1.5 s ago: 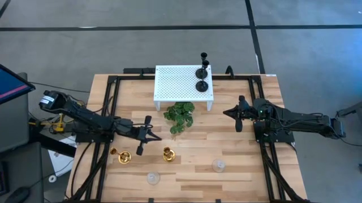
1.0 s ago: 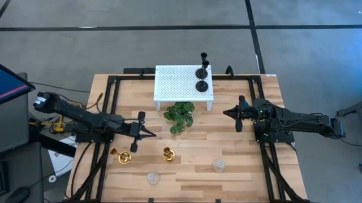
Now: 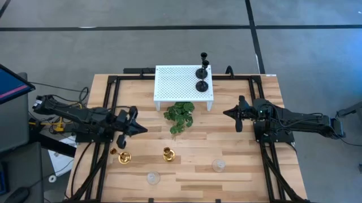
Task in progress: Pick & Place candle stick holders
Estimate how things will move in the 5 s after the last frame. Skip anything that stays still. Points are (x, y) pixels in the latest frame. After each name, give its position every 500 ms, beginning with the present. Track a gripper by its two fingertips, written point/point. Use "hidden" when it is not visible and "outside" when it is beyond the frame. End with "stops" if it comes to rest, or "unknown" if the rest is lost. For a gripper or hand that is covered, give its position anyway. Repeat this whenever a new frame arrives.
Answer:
robot's left gripper: (148, 130)/(148, 130) (150, 123)/(150, 123) (131, 133)/(131, 133) (117, 142)/(117, 142) (115, 138)/(115, 138) (111, 139)/(111, 139) (111, 138)/(112, 138) (109, 138)/(112, 141) (113, 143)/(116, 147) (110, 145)/(112, 150) (111, 147)/(112, 150)

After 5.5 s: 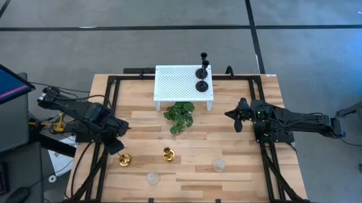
tall gold candlestick holder: (122, 157) (118, 155) (140, 134) (147, 127) (153, 120) (160, 114) (163, 115) (166, 117) stops
robot's left gripper: (111, 148)/(112, 149) (109, 145)/(109, 146) (128, 129)/(128, 130) (140, 110)/(140, 110) (142, 116)/(142, 116) (148, 113)/(148, 114) (153, 113)/(154, 114) (155, 114)/(155, 114) (156, 115)/(156, 116) (152, 115)/(153, 117) (149, 103)/(149, 105)
robot's right gripper: (224, 114)/(224, 114) (224, 114)/(224, 114) (223, 112)/(223, 112) (217, 111)/(217, 111) (207, 113)/(207, 113) (186, 115)/(186, 115) (172, 123)/(171, 116) (168, 123)/(167, 118) (168, 121)/(168, 121) (169, 120)/(169, 120) (169, 116)/(169, 116)

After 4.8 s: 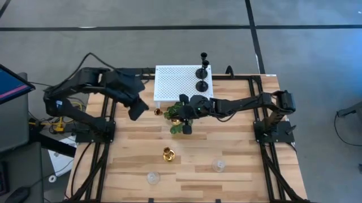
tall gold candlestick holder: (168, 117) (169, 116) (170, 112) (181, 111) (180, 111) (177, 111) stops
robot's left gripper: (147, 107)/(148, 109) (154, 111)/(154, 111) (150, 109)/(150, 109) (158, 111)/(158, 111) (169, 107)/(169, 107) (171, 104)/(172, 109) (174, 103)/(175, 111) (178, 106)/(178, 112) (180, 105)/(181, 109) stops
robot's right gripper: (170, 117)/(170, 117) (170, 116)/(170, 116) (172, 113)/(172, 113) (183, 110)/(183, 110) (177, 114)/(177, 114) (175, 113)/(175, 113) stops

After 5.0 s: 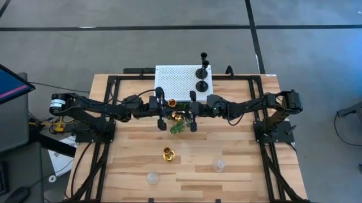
tall gold candlestick holder: (176, 110) (172, 105) (171, 97) (174, 83) (178, 70) (183, 66) stops
robot's left gripper: (180, 106)/(180, 107) (179, 103)/(179, 104) (170, 88)/(170, 88) (173, 71)/(173, 72) (182, 59)/(182, 59) (187, 57)/(187, 57) (188, 55)/(188, 55) (188, 56)/(189, 56) (188, 55)/(189, 58) (186, 54)/(190, 60) (176, 53)/(180, 59)
robot's right gripper: (175, 112)/(175, 111) (185, 112)/(185, 108) (202, 111)/(202, 110) (212, 113)/(212, 113) (218, 116)/(218, 116) stops

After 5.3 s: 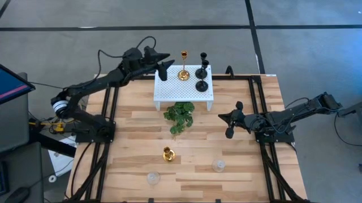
short gold candlestick holder: (169, 155) (169, 155) (169, 155) (169, 155) (169, 155) (169, 155) (169, 155) (169, 155) (169, 155) (168, 152) (169, 142)
robot's left gripper: (170, 55)/(174, 61) (162, 84)/(162, 88) (154, 113)/(154, 113) (154, 132)/(154, 132) (155, 140)/(155, 140) (157, 147)/(157, 147) (164, 145)/(163, 146) (169, 148)/(165, 156) (173, 151)/(169, 158) (171, 155)/(171, 156) (171, 144)/(171, 144)

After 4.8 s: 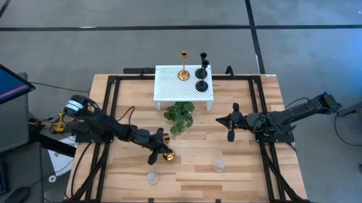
short gold candlestick holder: (168, 149) (170, 133) (176, 108) (182, 83) stops
robot's left gripper: (172, 151)/(171, 152) (173, 132)/(173, 133) (180, 96)/(180, 97) (185, 83)/(185, 84) (186, 82)/(187, 82) (186, 84)/(186, 84) (185, 83)/(186, 84) (184, 82)/(187, 86) (175, 80)/(179, 87) (160, 94)/(163, 99) (160, 115)/(160, 116)

